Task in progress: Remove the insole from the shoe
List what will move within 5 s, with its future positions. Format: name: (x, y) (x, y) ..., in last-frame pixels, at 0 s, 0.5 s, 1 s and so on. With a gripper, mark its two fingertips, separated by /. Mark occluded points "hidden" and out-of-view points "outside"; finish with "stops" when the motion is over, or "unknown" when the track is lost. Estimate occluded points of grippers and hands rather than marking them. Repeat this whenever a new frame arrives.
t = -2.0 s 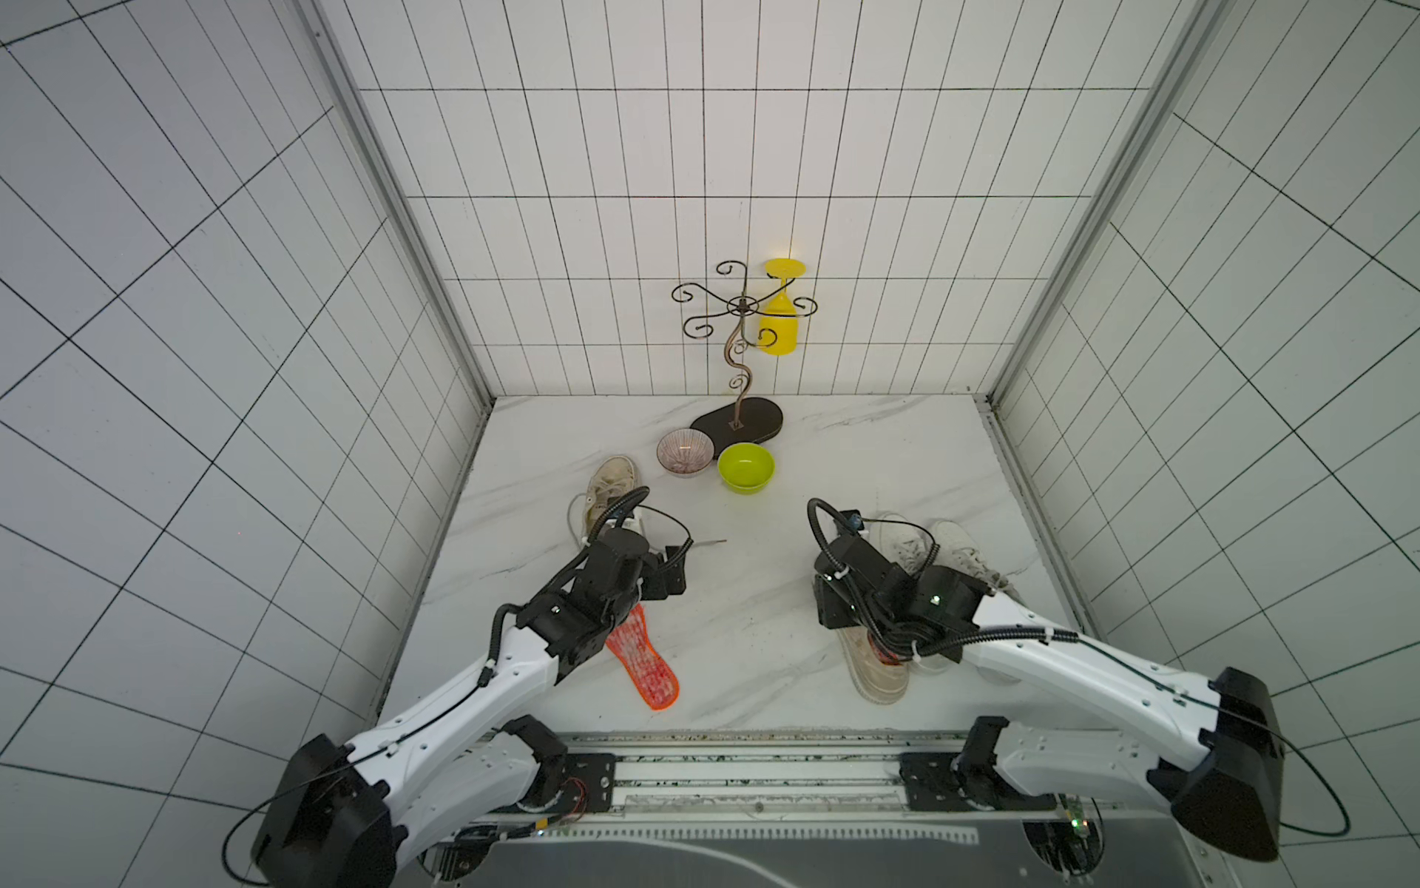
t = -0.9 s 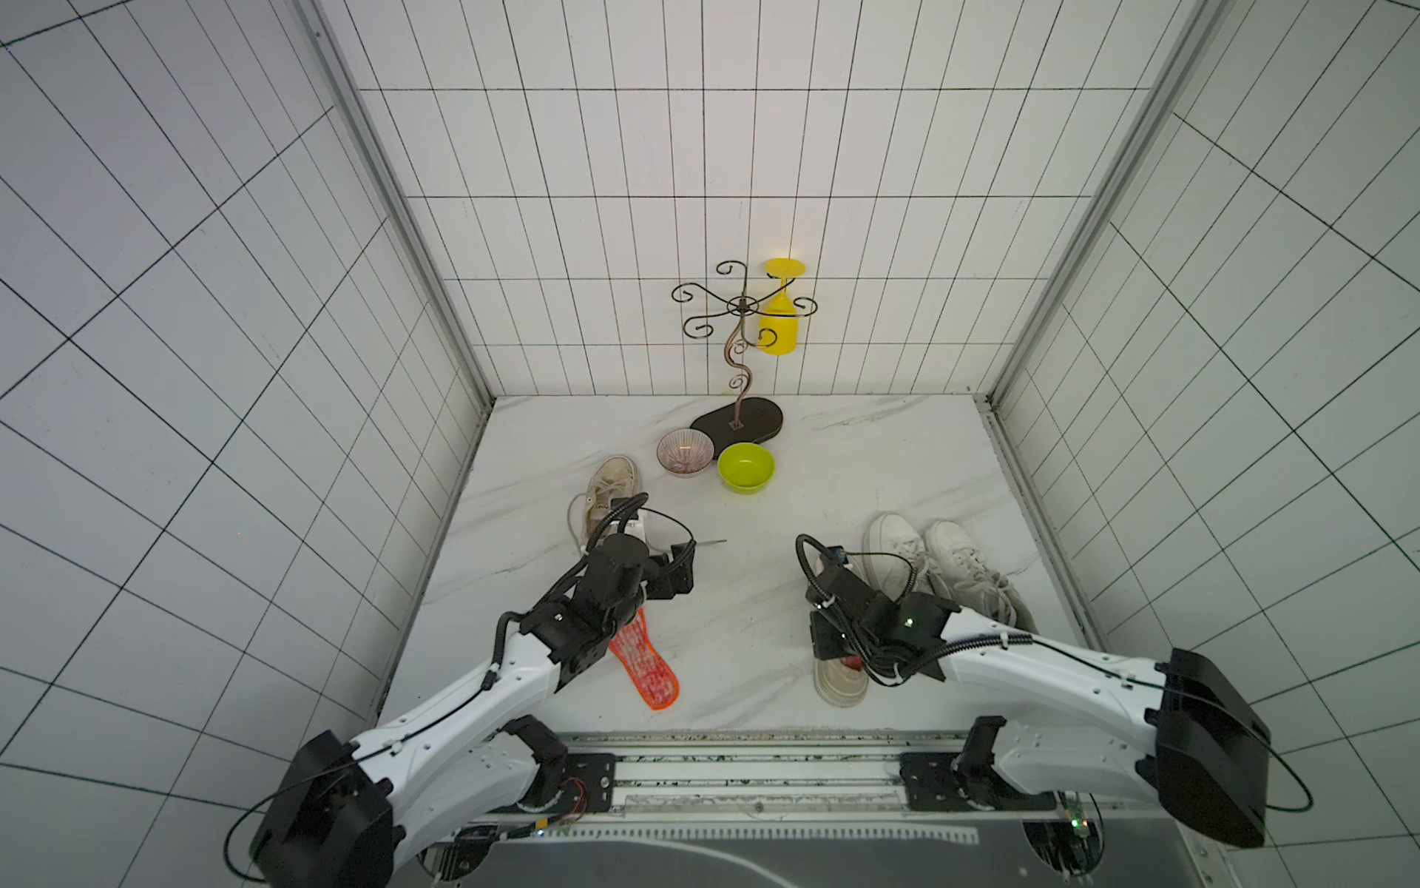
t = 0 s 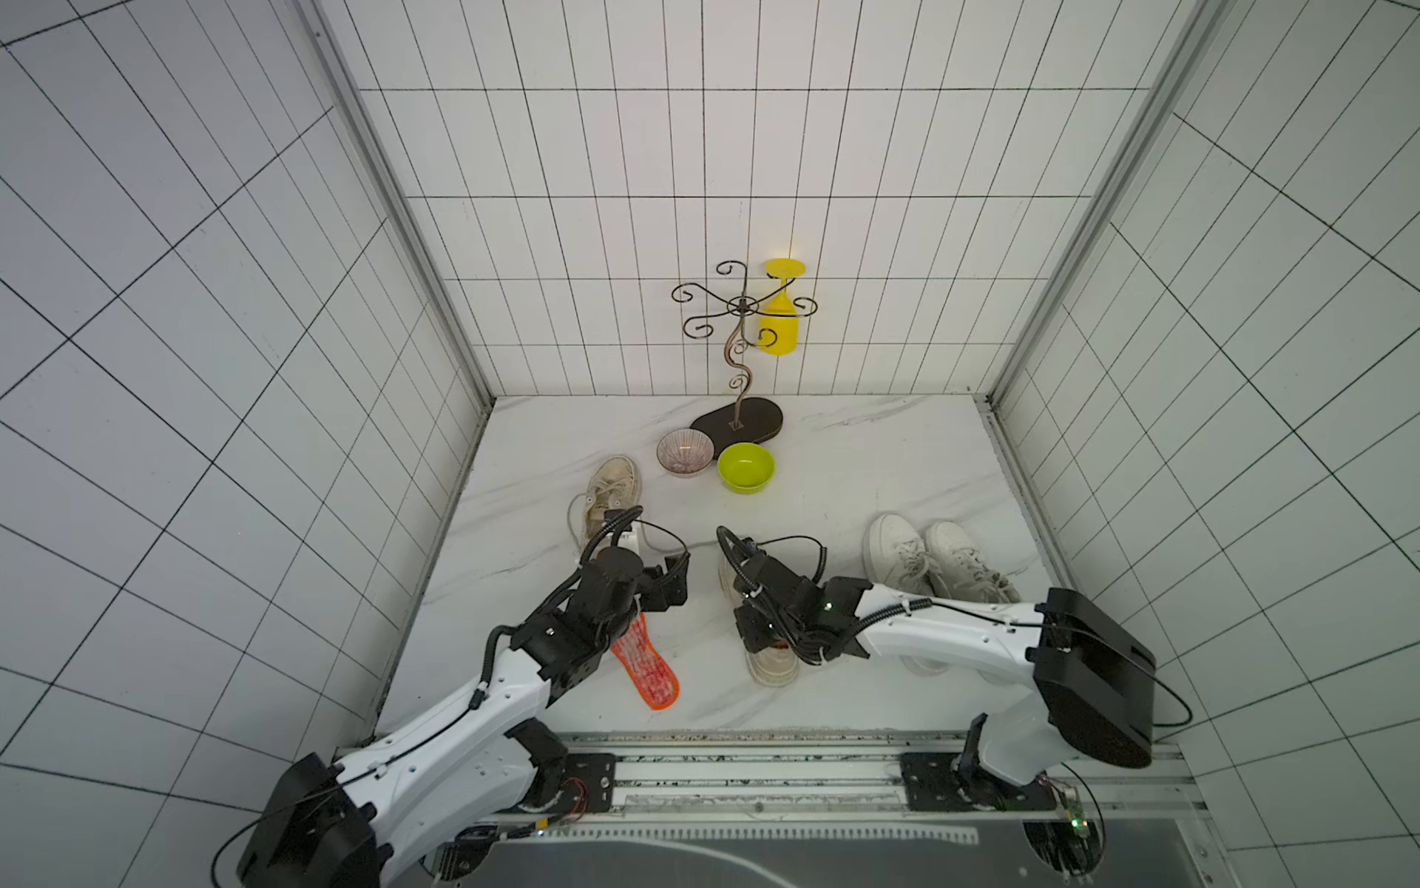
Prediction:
left gripper: (670, 557)/(690, 555) (688, 582)/(710, 579) (725, 620)/(748, 622) (737, 617)/(759, 619) (735, 617)/(757, 619) (733, 617)/(756, 618) (738, 616)/(759, 618) (750, 606)/(763, 611) (747, 608)/(758, 612) stops
right gripper: (739, 613)/(750, 608) (757, 579)/(779, 571) (767, 591)/(785, 582) (760, 594)/(776, 585) (755, 602)/(771, 593) (754, 601)/(770, 592) (759, 598)/(775, 588) (759, 586)/(777, 575) stops

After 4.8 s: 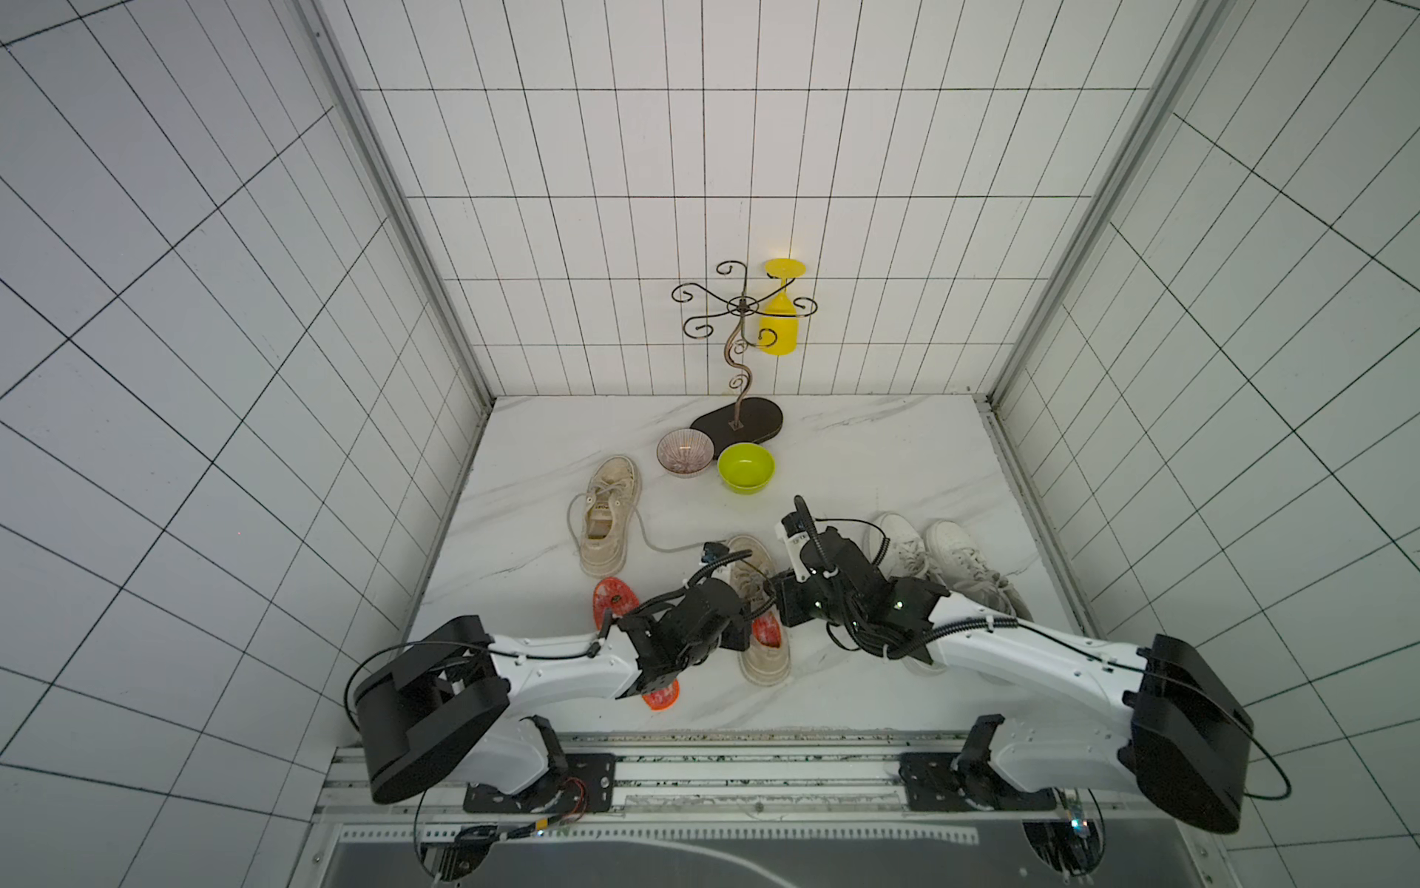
beige sneaker: (754, 608) (750, 606) (717, 593) (730, 600) (734, 602) (734, 602) (734, 602) (733, 602) (731, 601) (740, 605) (749, 608)
red patterned insole: (759, 610) (754, 608) (719, 595) (734, 602) (739, 604) (739, 604) (739, 604) (737, 604) (734, 603) (742, 607) (751, 610)
left gripper: (743, 610)/(752, 615) (737, 608)/(745, 613) (708, 593)/(717, 597) (721, 602)/(730, 606) (725, 606)/(734, 610) (725, 606)/(734, 610) (725, 606)/(734, 610) (724, 605)/(733, 609) (720, 601)/(728, 606) (727, 606)/(736, 610) (734, 610)/(743, 614)
right gripper: (763, 586)/(781, 575) (770, 584)/(788, 573) (803, 568)/(821, 562) (809, 565)/(825, 558) (802, 566)/(818, 555) (779, 590)/(794, 577) (767, 595)/(782, 582) (770, 587)/(785, 575) stops

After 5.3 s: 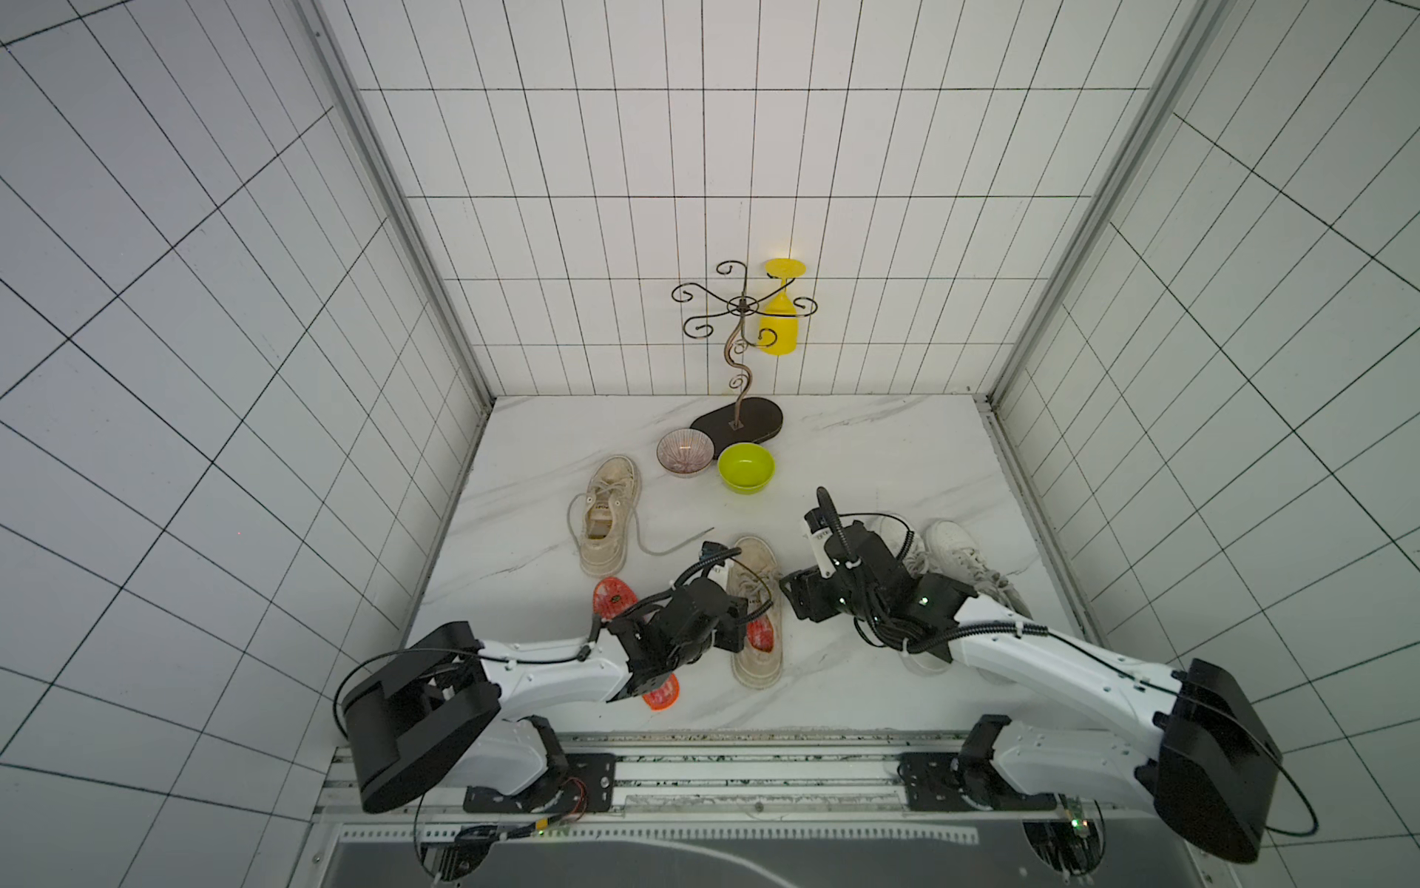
right gripper: (779, 582)/(796, 573) (779, 587)/(795, 578) (778, 590)/(793, 581) (777, 584)/(790, 575) (779, 573)/(790, 564) (795, 560)/(803, 538) (800, 556)/(802, 533) (801, 555)/(799, 533) (778, 585)/(784, 569) (772, 597)/(786, 585) (794, 587)/(807, 577)

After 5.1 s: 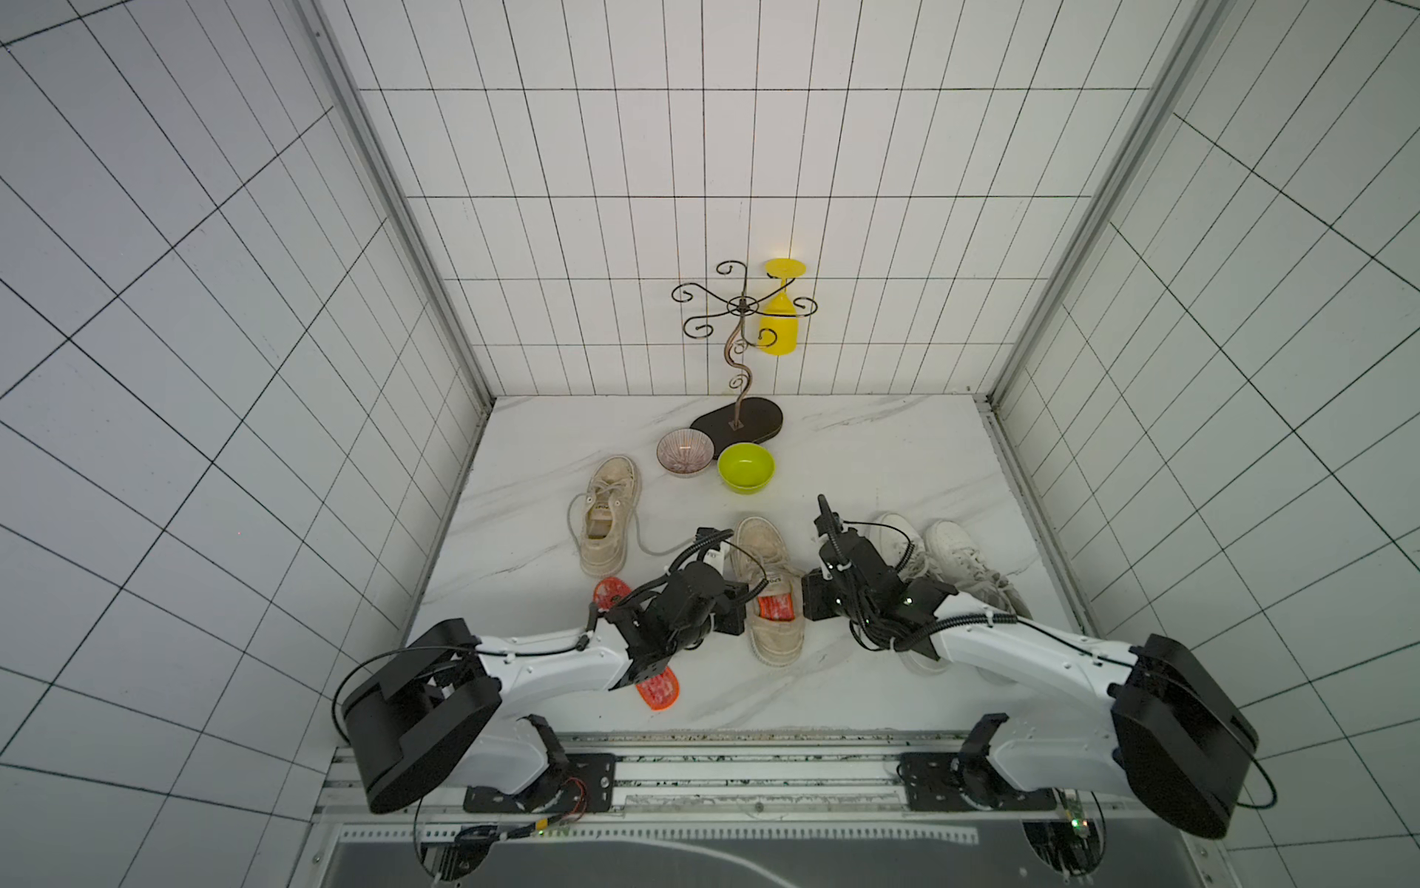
right gripper: (799, 584)/(812, 575) (778, 603)/(792, 592) (771, 607)/(784, 596) (773, 600)/(786, 591) (775, 596)/(788, 587) (776, 600)/(789, 589) (775, 605)/(789, 592) (774, 594)/(788, 584) (767, 587)/(781, 578) stops

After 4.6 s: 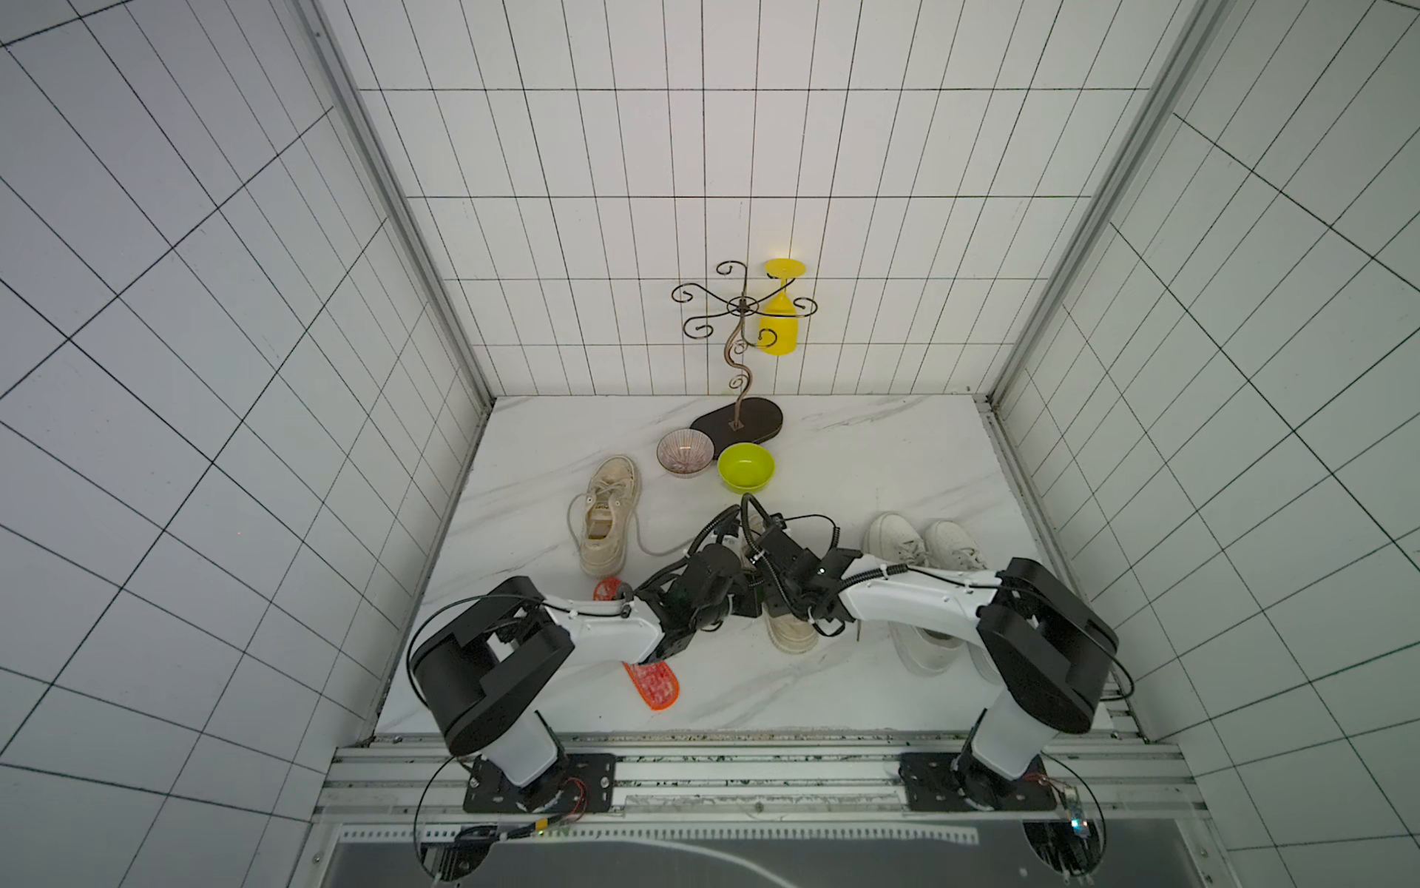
beige sneaker: (774, 579) (777, 591) (774, 591) (784, 583) (788, 583) (789, 585) (786, 585) (783, 584) (737, 577) (692, 553) (673, 538)
red patterned insole: hidden hidden (777, 584) (784, 578) (788, 577) (789, 577) (790, 574) (796, 566) (825, 539) (830, 548) (820, 571)
left gripper: (754, 577)/(763, 582) (757, 582)/(766, 586) (757, 582)/(766, 586) (753, 576)/(762, 581) (753, 575)/(762, 579) (753, 574)/(761, 579) (749, 574)/(758, 578) (748, 577)/(757, 582) (717, 573)/(725, 577) (690, 542)/(699, 546) (668, 524)/(677, 528)
right gripper: (757, 579)/(770, 573) (768, 586)/(779, 579) (774, 582)/(783, 577) (782, 583)/(789, 579) (788, 585)/(795, 581) (789, 586)/(796, 582) (794, 583)/(800, 578) (814, 575)/(821, 571) (823, 559)/(830, 555) (828, 566)/(834, 562) (819, 586)/(826, 581)

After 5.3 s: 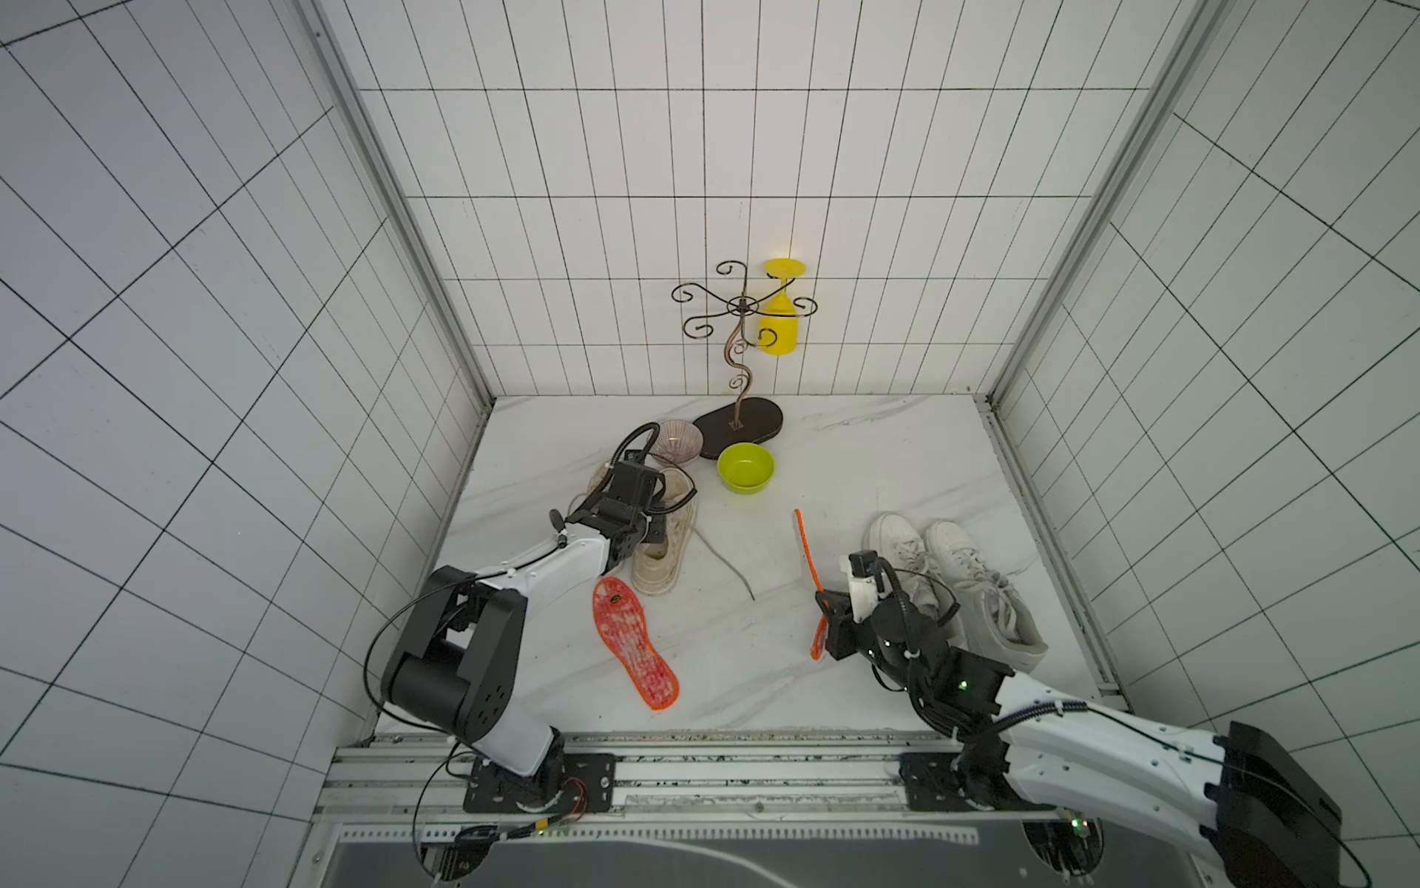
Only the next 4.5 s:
red patterned insole: (814, 584) (768, 610) (727, 620) (692, 630) (675, 639) stops
white sneaker: (910, 591) (910, 591) (910, 591) (910, 591) (910, 591) (910, 591) (910, 591) (910, 591) (887, 587) (846, 578)
left gripper: (654, 513)/(663, 517) (650, 502)/(661, 504) (629, 493)/(650, 489) (614, 488)/(640, 479) (612, 487)/(637, 478) (628, 511)/(653, 504) (652, 548)/(673, 544) (659, 553)/(679, 548) stops
right gripper: (814, 597)/(821, 593) (770, 619)/(777, 615) (719, 640)/(727, 633) (676, 657)/(687, 647) (666, 646)/(681, 636) (729, 594)/(747, 586) (832, 559)/(850, 553) (882, 572)/(899, 565) (865, 580)/(877, 575) (824, 580)/(833, 575)

